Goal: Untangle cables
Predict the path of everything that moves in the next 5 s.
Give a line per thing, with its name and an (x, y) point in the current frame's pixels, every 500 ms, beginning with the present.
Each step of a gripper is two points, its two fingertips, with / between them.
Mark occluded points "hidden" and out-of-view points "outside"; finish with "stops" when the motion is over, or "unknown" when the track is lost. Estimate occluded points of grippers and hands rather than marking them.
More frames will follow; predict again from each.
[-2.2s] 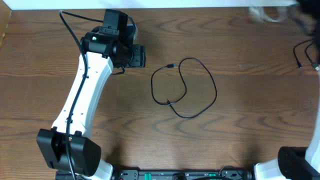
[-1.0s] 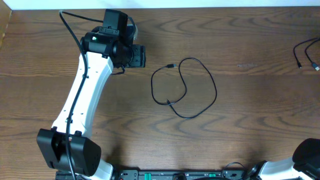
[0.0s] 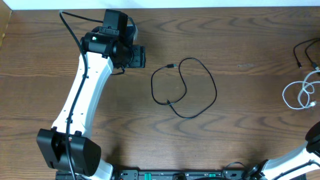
white cable: (302, 91) (292, 76) (285, 75) (279, 87) (275, 91) (273, 93) stops
long black cable: (184, 87) (184, 87) (184, 87) (184, 87) (184, 87) (184, 87) (184, 87) (184, 87) (183, 87) (194, 70) (211, 42)
robot's left gripper: (128, 61)/(145, 60) (128, 61)/(145, 60) (128, 61)/(145, 61) (128, 61)/(145, 61) (128, 59)/(145, 59) (123, 56)/(139, 54) (101, 58)/(117, 53) stops
robot's right gripper: outside/(318, 69) outside/(303, 53) outside/(305, 53) (307, 72)/(294, 89) (305, 74)/(305, 80) (219, 48)/(242, 59) (181, 74)/(203, 78) (178, 91)/(193, 95) (181, 92)/(188, 94) (188, 85)/(188, 85) outside

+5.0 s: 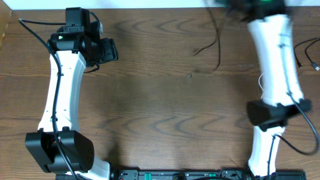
long black cable: (211, 42) (234, 40) (258, 39) (258, 39) (258, 39) (258, 39) (257, 38) (269, 31) (307, 27) (303, 47) (301, 60)
robot's right gripper: outside outside outside (291, 39)/(305, 41) (281, 52)/(292, 53) (281, 48)/(295, 52) (278, 51)/(287, 53) (290, 44)/(290, 44) outside outside outside

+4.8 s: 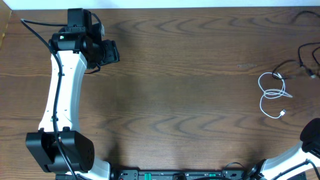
robot's right gripper: outside (301, 20)/outside (290, 39)/outside (286, 50)/outside (271, 53)/(306, 54) (268, 66)/(309, 62) (253, 82)/(287, 80) (241, 96)/(271, 94) (237, 101)/(265, 99) stops

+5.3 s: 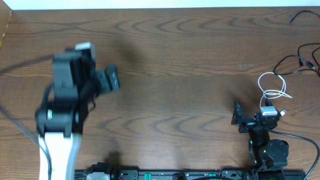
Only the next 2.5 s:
robot's left gripper: (88, 76)/(116, 71) (81, 90)/(109, 86) (85, 101)/(111, 97) (88, 103)/(113, 100) stops

